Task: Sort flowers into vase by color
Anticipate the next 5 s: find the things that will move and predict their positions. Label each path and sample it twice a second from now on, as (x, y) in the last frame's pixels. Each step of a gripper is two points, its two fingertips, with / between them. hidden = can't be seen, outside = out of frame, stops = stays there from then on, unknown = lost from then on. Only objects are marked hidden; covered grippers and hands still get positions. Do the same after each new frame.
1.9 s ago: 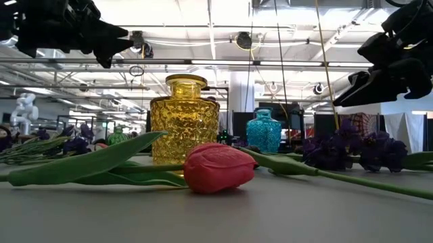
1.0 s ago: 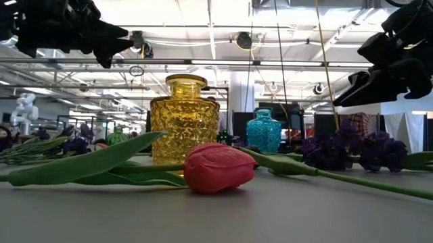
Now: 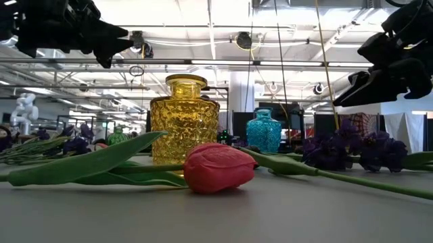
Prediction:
robot's left gripper: (133, 44)/(128, 35) (133, 44)/(128, 35) (133, 44)/(128, 35) (133, 44)/(128, 35) (133, 44)/(128, 35) (133, 45)/(128, 34) (133, 46)/(129, 32) (132, 37)/(128, 19) outside outside outside

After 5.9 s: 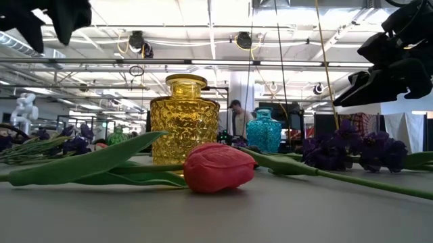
bunch of small purple flowers: (46, 146) (46, 146) (46, 146) (46, 146) (46, 146) (48, 147) (53, 147) (56, 144) (60, 135) (78, 108) (106, 69)
robot's left gripper: (41, 57)/(66, 49) (9, 102)/(36, 105) (14, 109)/(43, 113) outside/(15, 144) outside/(12, 163) outside/(24, 165) (2, 162)/(12, 164) (4, 162)/(6, 163) outside (10, 86)/(12, 86) (89, 67)/(90, 67)

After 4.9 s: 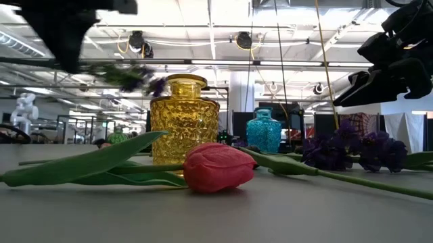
bunch of small purple flowers: (105, 74) (109, 53) (114, 33) (106, 22) (89, 25) (92, 26) (108, 24) (122, 19) (137, 14) (161, 16) (182, 19)
robot's left gripper: (73, 70)/(75, 70) (137, 41)/(138, 41) (143, 15)/(143, 15) (107, 17)/(107, 17) (82, 35)/(82, 35) (96, 35)/(97, 35) (105, 34)/(106, 34) (131, 19)/(131, 19) outside outside (194, 3)/(194, 2)

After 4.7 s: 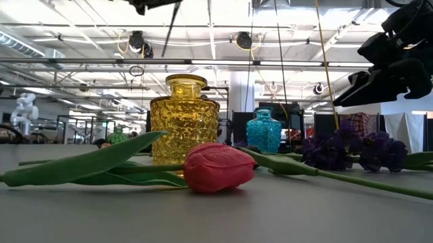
bunch of small purple flowers: (173, 19) (187, 20) (201, 21) (214, 22) (227, 26) (230, 26) (232, 27) (232, 27) (233, 27) stops
robot's left gripper: outside (197, 9)/(198, 8) (207, 4)/(207, 4) (217, 26)/(217, 26) (228, 38)/(228, 38) (231, 43)/(231, 43) (231, 43)/(231, 42) (231, 43)/(231, 43) (231, 43)/(231, 42) (231, 45)/(231, 41) (225, 47)/(226, 42)
robot's right gripper: (341, 105)/(334, 105) (336, 96)/(330, 97) (323, 23)/(319, 34) (316, 26)/(312, 38) (293, 35)/(291, 46) (259, 31)/(260, 41) (232, 26)/(233, 37) (226, 21)/(227, 32) (227, 28)/(227, 28) (227, 28)/(227, 28) (230, 30)/(230, 30)

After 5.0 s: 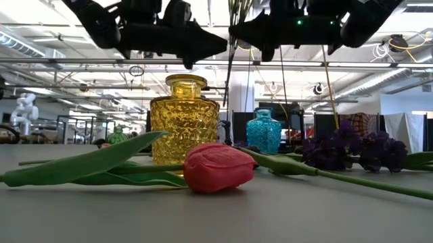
bunch of small purple flowers: (236, 27) (258, 24) (277, 24) (273, 26) (268, 28) (263, 34) (257, 44) (251, 56) (246, 65) stops
robot's left gripper: (225, 47)/(226, 42) (198, 46)/(198, 41) (169, 43)/(170, 40) (145, 44)/(146, 41) (140, 42)/(142, 39) (140, 43)/(142, 40) (140, 44)/(141, 40) (139, 47)/(141, 44) stops
robot's right gripper: (230, 30)/(230, 30) (254, 28)/(254, 28) (272, 34)/(272, 34) (270, 41)/(270, 41) (263, 49)/(263, 49) (257, 54)/(258, 54) (256, 55)/(258, 57) (258, 61)/(264, 68) (276, 51)/(281, 59) (305, 67)/(300, 66) (327, 76)/(307, 71)

